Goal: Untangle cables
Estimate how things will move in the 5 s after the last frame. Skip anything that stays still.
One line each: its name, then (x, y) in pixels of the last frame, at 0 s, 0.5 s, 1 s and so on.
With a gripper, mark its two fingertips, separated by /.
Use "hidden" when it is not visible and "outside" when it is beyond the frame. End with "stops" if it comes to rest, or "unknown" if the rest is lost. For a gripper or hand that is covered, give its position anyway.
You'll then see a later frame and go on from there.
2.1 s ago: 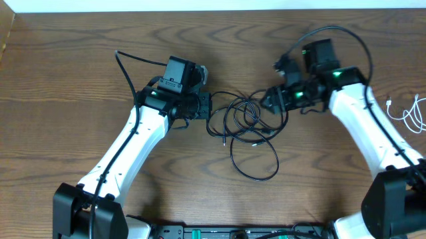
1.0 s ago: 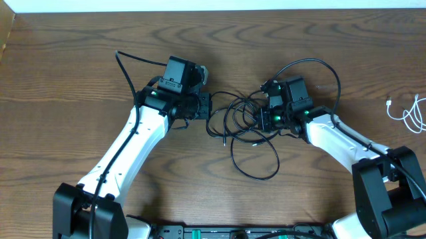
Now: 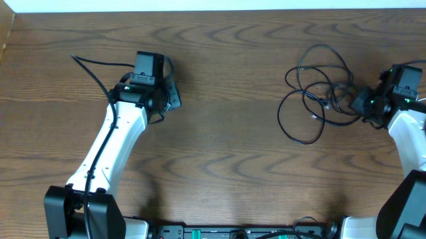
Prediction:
tangled black cables: (322, 96) (281, 105) (252, 117) (244, 122) (244, 123) (246, 119) (244, 112) (225, 121) (250, 119) (251, 122) (253, 125)
robot's left gripper: (170, 98)/(171, 97) (187, 98)/(205, 94) (204, 96)/(222, 93) (222, 89)/(243, 92) (225, 86)/(244, 95) (223, 97)/(224, 98) (205, 104)/(206, 104) (188, 99)/(189, 99) (226, 82)/(227, 82) (229, 90)/(231, 90) (236, 92)/(237, 92)
robot's right gripper: (355, 101)/(355, 101) (270, 103)/(270, 103) (254, 108)/(254, 108) (255, 108)/(255, 108) (255, 108)/(255, 108) (271, 85)/(271, 85) (351, 83)/(351, 83) (415, 99)/(415, 99) (315, 97)/(328, 99) (263, 116)/(279, 109) (248, 120)/(264, 111)

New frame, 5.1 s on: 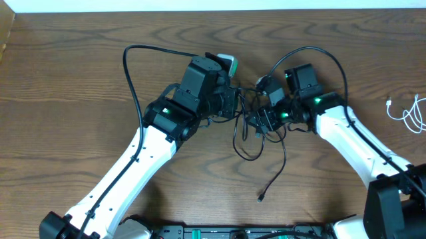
tangled black cables: (254, 126) (258, 118) (266, 104) (208, 94) (209, 110) (257, 140) (240, 147) (240, 147) (240, 147) (242, 144) (265, 106)
robot's left gripper: (236, 91)/(238, 92) (225, 81)/(227, 82) (180, 82)/(182, 81) (116, 76)/(118, 75) (229, 75)/(230, 76) (236, 78)/(237, 79) (234, 80)/(235, 81) (234, 80)/(235, 81) (233, 79)/(234, 80) (232, 80)/(233, 81) (154, 79)/(156, 79)
robot's right gripper: (247, 120)/(260, 111) (252, 113)/(252, 113) (302, 108)/(302, 108) (344, 107)/(344, 107) (265, 103)/(278, 100) (254, 116)/(271, 110) (258, 129)/(278, 129) (261, 136)/(282, 127) (270, 142)/(279, 137) (280, 139)/(280, 139) (337, 106)/(337, 106)

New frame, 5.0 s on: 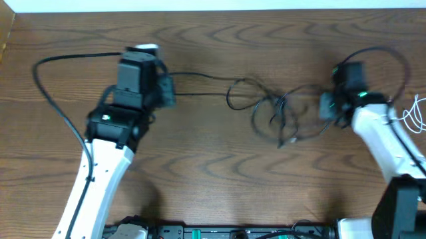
tangled black cables: (265, 106) (280, 95) (276, 94) (282, 105) (272, 116) (267, 125) (276, 127) stops
robot's left gripper: (154, 79)/(156, 79) (121, 79)/(123, 78) (106, 83)/(108, 82) (123, 102)/(124, 101) (131, 103)/(145, 92) (184, 108)/(209, 101) (229, 123)/(252, 127) (250, 136)/(268, 147) (255, 137)/(271, 148) (261, 144)/(272, 153) (242, 111)/(256, 119)
robot's right gripper: (337, 106)/(337, 106) (366, 99)/(366, 99) (363, 90)/(364, 91) (363, 99)/(363, 99) (344, 109)/(344, 109) (318, 118)/(319, 118) (315, 122)/(317, 122) (315, 125)/(318, 125) stops

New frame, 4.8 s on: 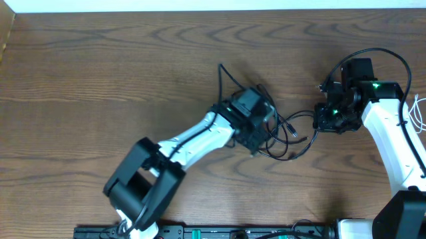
tangled black cables: (277, 129) (274, 131) (275, 131) (275, 131) (275, 131) (275, 132) (276, 134) (272, 131) (261, 122) (260, 123) (252, 119)
robot's left gripper: (251, 135)/(263, 143) (251, 116)/(265, 124) (248, 122)/(263, 134) (265, 110)/(281, 123) (261, 138)/(275, 149) (264, 147)/(265, 149) (271, 129)/(272, 130) (262, 126)/(263, 126) (253, 113)/(254, 114) (256, 114)/(257, 115) (261, 114)/(262, 115)
robot's right gripper: (314, 125)/(318, 126) (314, 125)/(318, 126) (314, 125)/(318, 126) (314, 125)/(318, 126) (315, 125)/(319, 126) (314, 125)/(319, 126) (293, 116)/(303, 117) (268, 126)/(280, 123) (252, 122)/(259, 115) (249, 118)/(253, 113) (241, 115)/(241, 115)

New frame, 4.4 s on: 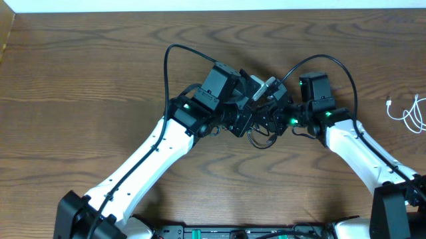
tangled black cables: (261, 123) (254, 120) (247, 116) (240, 112) (238, 96) (232, 100) (200, 112) stops
robot's left gripper: (255, 115)/(256, 116) (261, 114)/(262, 115) (229, 114)/(230, 114) (153, 72)/(154, 71) (116, 73)/(118, 72) (101, 83)/(103, 82) (175, 66)/(176, 65) (191, 84)/(192, 84) (153, 96)/(155, 96) (134, 102)/(135, 101) (129, 103)/(130, 102)
robot's right gripper: (250, 117)/(254, 113) (241, 116)/(241, 116) (291, 102)/(291, 102) (334, 92)/(334, 92) outside outside (413, 34)/outside (308, 64)/(328, 63) (237, 89)/(253, 82) (201, 91)/(218, 79) (202, 94)/(209, 90)

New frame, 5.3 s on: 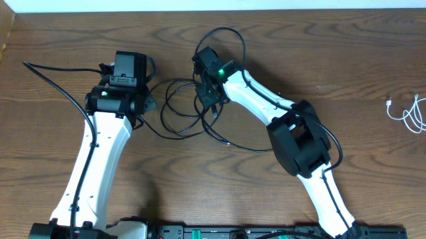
tangled black cables: (200, 115) (222, 108) (245, 101) (259, 98) (261, 101) (262, 104) stops
robot's left gripper: (130, 103)/(131, 102) (130, 101)/(132, 100) (125, 94)/(126, 94) (101, 93)/(103, 92) (107, 79)/(108, 78) (138, 92)/(139, 91) (143, 108)/(144, 107) (140, 109)/(141, 109) stops
robot's right gripper: (207, 98)/(211, 97) (242, 86)/(242, 86) (348, 44)/(348, 44) outside outside (404, 54)/(412, 60) (308, 65)/(326, 62) (241, 102)/(253, 86) (232, 115)/(241, 99) (234, 104)/(248, 85) (229, 116)/(244, 98)

